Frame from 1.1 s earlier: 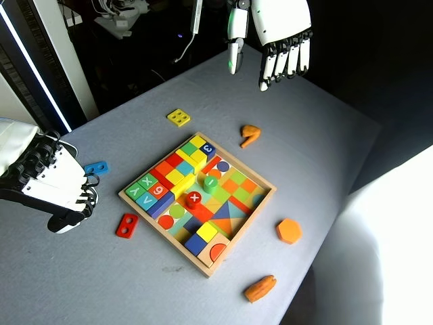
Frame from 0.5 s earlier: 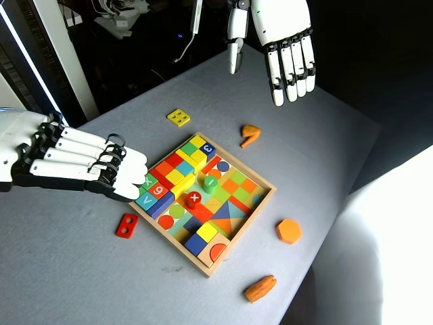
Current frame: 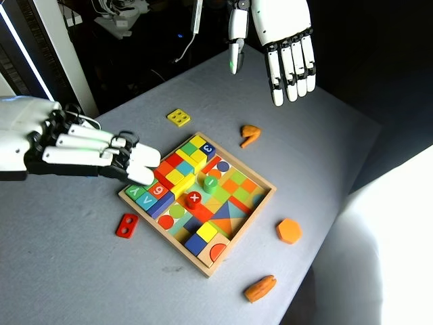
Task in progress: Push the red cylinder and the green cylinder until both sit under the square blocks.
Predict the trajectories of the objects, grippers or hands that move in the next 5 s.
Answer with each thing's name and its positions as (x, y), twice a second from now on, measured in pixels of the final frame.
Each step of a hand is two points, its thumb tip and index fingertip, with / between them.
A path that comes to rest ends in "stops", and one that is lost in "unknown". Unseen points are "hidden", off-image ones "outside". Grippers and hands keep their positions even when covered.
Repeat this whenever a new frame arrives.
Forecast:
left robot hand: (105, 149)/(159, 157) (145, 163)/(190, 178) (181, 174)/(219, 193) (196, 174)/(232, 187) (191, 180)/(225, 194) (186, 185)/(218, 200) (180, 190)/(209, 207) (166, 195)/(194, 211) (154, 200)/(183, 216) (152, 201)/(183, 218) (160, 192)/(193, 209)

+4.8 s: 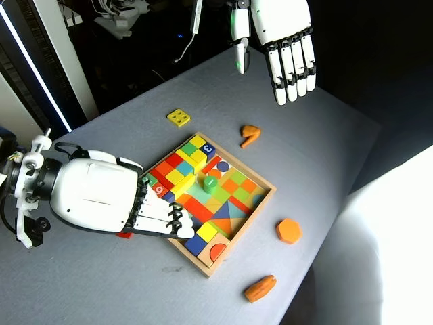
left robot hand: (154, 198)/(187, 216) (169, 183)/(202, 200) (198, 171)/(229, 187) (212, 165)/(245, 178) (212, 168)/(245, 181) (208, 171)/(239, 184) (195, 178)/(224, 192) (181, 187)/(210, 201) (173, 188)/(202, 202) (166, 188)/(196, 202) (160, 181)/(194, 201)

